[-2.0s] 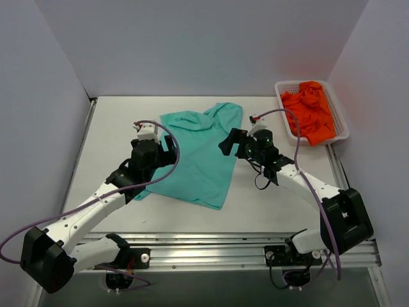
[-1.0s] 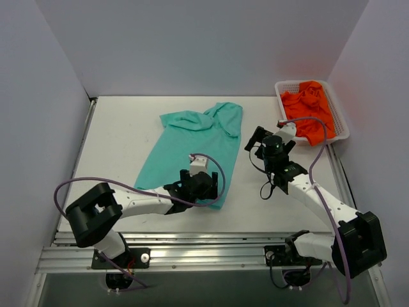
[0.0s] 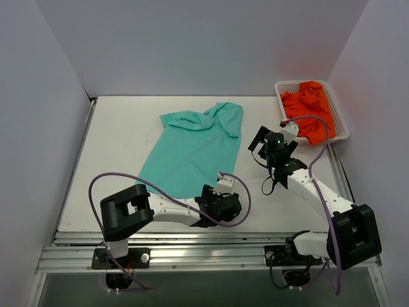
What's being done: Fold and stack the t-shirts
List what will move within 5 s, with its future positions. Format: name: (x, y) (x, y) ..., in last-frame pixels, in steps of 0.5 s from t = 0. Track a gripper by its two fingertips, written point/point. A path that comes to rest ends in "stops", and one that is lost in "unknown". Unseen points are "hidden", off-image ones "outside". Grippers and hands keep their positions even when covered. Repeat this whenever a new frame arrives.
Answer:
teal t-shirt: (193, 155) (191, 156) (184, 159) (174, 162) (174, 162) (174, 162) (174, 162) (175, 162) (177, 161) stops
robot's left gripper: (210, 201)/(229, 207) (218, 201)/(218, 201) (186, 208)/(186, 208) (162, 216)/(176, 212) (162, 217)/(174, 214) stops
robot's right gripper: (255, 142)/(274, 152) (256, 142)/(275, 152) (240, 140)/(258, 148) (217, 142)/(236, 147) (209, 146)/(225, 149) (217, 145)/(230, 148) (217, 145)/(226, 147) (221, 146)/(221, 146) (224, 147)/(224, 147) (226, 148)/(227, 148) (227, 145)/(229, 145)

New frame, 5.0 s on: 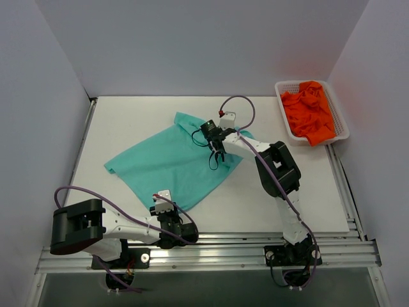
teal t-shirt: (179, 161) (179, 161) (179, 161) (179, 161) (181, 162) (243, 163) (246, 164) (216, 167) (190, 160) (197, 144) (233, 120)
robot's left gripper: (161, 215)/(172, 213) (161, 215)/(172, 213) (161, 215)/(172, 213) (167, 216)/(170, 215) (176, 208)/(177, 208) (158, 163)/(158, 163) (130, 115)/(130, 115) (134, 107)/(135, 107) (149, 124)/(149, 124) (146, 91)/(146, 91) (96, 114)/(96, 114)
robot's right gripper: (227, 145)/(229, 145) (229, 146)/(230, 146) (232, 147)/(232, 147) (240, 132)/(240, 132) (253, 129)/(253, 129) (323, 103)/(323, 103) (366, 68)/(366, 68) (249, 88)/(249, 88) (236, 98)/(236, 98) (252, 85)/(252, 85) (377, 97)/(377, 97)

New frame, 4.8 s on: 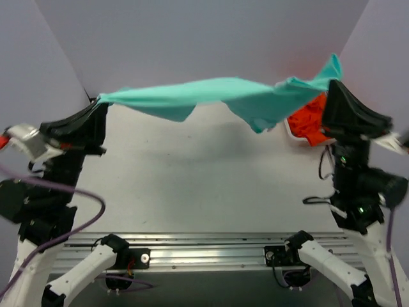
teal t-shirt: (231, 99) (237, 164) (225, 185) (201, 155) (191, 143) (190, 143) (190, 143) (194, 145) (204, 158) (206, 161) (206, 161)
robot's left gripper: (111, 95)/(111, 95) (95, 125)/(95, 125) (150, 113)/(150, 113) (145, 120)/(145, 120) (120, 100)/(133, 88) (122, 118)/(137, 106) (138, 154)/(148, 144) (151, 160)/(151, 160) (162, 180)/(163, 179) (154, 166)/(168, 157) (160, 171)/(171, 164)
robot's right gripper: (331, 75)/(331, 75) (408, 95)/(408, 95) (267, 79)/(267, 79) (237, 98)/(237, 98) (232, 81)/(250, 87) (240, 96)/(257, 104) (234, 144)/(234, 144) (236, 154)/(236, 154) (257, 172)/(257, 172) (246, 124)/(259, 134) (241, 108)/(249, 113)

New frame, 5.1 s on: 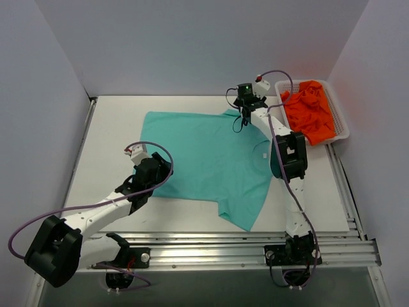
robot's left gripper: (160, 170)/(171, 164) (161, 171)/(172, 165) (162, 172)/(173, 166) (163, 174)/(174, 168) (164, 174)/(175, 168) (165, 173)/(176, 167) (165, 174)/(176, 168) (166, 174)/(177, 169) (166, 174)/(176, 168) (156, 165)/(173, 156) (172, 175)/(187, 169)
robot's right gripper: (242, 103)/(250, 108) (240, 112)/(248, 117) (240, 112)/(247, 117) (239, 111)/(246, 116) (240, 113)/(246, 117) (245, 114)/(245, 114) (244, 112)/(244, 112) (238, 104)/(239, 105) (229, 97)/(241, 107) (235, 90)/(253, 102) (217, 163)/(234, 168)

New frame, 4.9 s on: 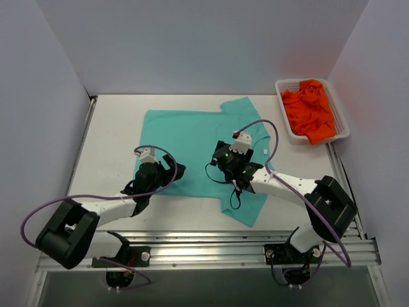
robot's left gripper: (170, 174)/(185, 167) (131, 192)/(148, 178) (126, 204)/(141, 188) (132, 200)/(147, 184) (136, 196)/(143, 188) (140, 190)/(140, 190) (140, 184)/(140, 184) stops
robot's right gripper: (218, 157)/(234, 162) (235, 181)/(254, 190) (240, 175)/(260, 183) (245, 175)/(265, 183) (243, 178)/(262, 185) (241, 191)/(259, 198) (237, 210)/(254, 218) (234, 218)/(250, 225) (231, 214)/(247, 221) (239, 220)/(242, 221) (241, 222)/(241, 222)

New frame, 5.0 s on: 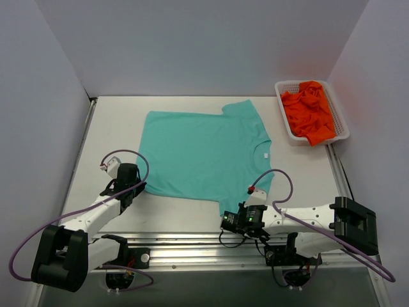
teal t-shirt: (208, 159) (208, 159) (208, 159) (208, 159) (208, 159) (208, 159) (208, 158) (208, 153) (207, 149) stops
robot's left gripper: (141, 184)/(141, 184) (141, 183)/(141, 183) (140, 180)/(140, 180) (139, 183)/(139, 183) (138, 183)/(138, 183) (138, 183)/(138, 183) (138, 181)/(138, 181) (138, 175)/(138, 175) (142, 165)/(142, 165) (144, 154)/(144, 154) (146, 152)/(146, 152)
robot's right gripper: (241, 223)/(241, 223) (244, 218)/(244, 218) (245, 215)/(245, 215) (246, 212)/(246, 212) (246, 210)/(246, 210) (247, 210)/(247, 210) (247, 205)/(247, 205) (247, 191)/(247, 191) (252, 172)/(252, 172) (249, 157)/(249, 157) (247, 150)/(247, 150)

